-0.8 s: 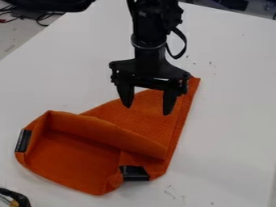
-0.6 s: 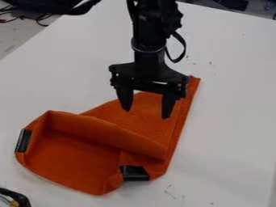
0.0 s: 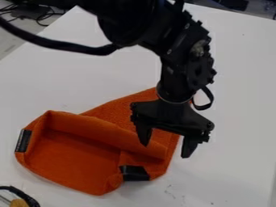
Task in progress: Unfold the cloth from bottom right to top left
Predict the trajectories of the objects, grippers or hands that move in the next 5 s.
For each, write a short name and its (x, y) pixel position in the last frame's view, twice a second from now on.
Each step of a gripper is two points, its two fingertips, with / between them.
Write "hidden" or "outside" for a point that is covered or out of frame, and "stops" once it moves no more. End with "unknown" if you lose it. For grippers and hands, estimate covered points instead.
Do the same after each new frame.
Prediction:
orange cloth: (108, 139) (108, 139) (108, 139) (108, 140) (109, 141) (109, 141) (109, 141) (109, 141) (109, 141) (108, 136) (107, 126)
black robot gripper: (145, 146)/(184, 158) (141, 152)/(178, 164) (139, 154)/(174, 163) (138, 156)/(172, 163) (137, 158)/(171, 165) (134, 157)/(169, 164) (139, 156)/(162, 161) (146, 157)/(156, 160) (151, 141)/(158, 143) (142, 86)/(149, 87) (111, 47)/(117, 48)

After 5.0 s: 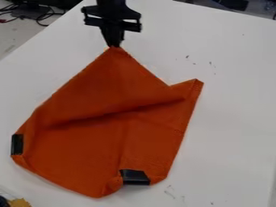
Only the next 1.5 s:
orange cloth: (107, 126) (106, 113) (106, 109) (105, 109)
black robot gripper: (111, 47)/(117, 48) (90, 29)/(95, 30) (89, 31)/(97, 32) (85, 35)/(105, 38)

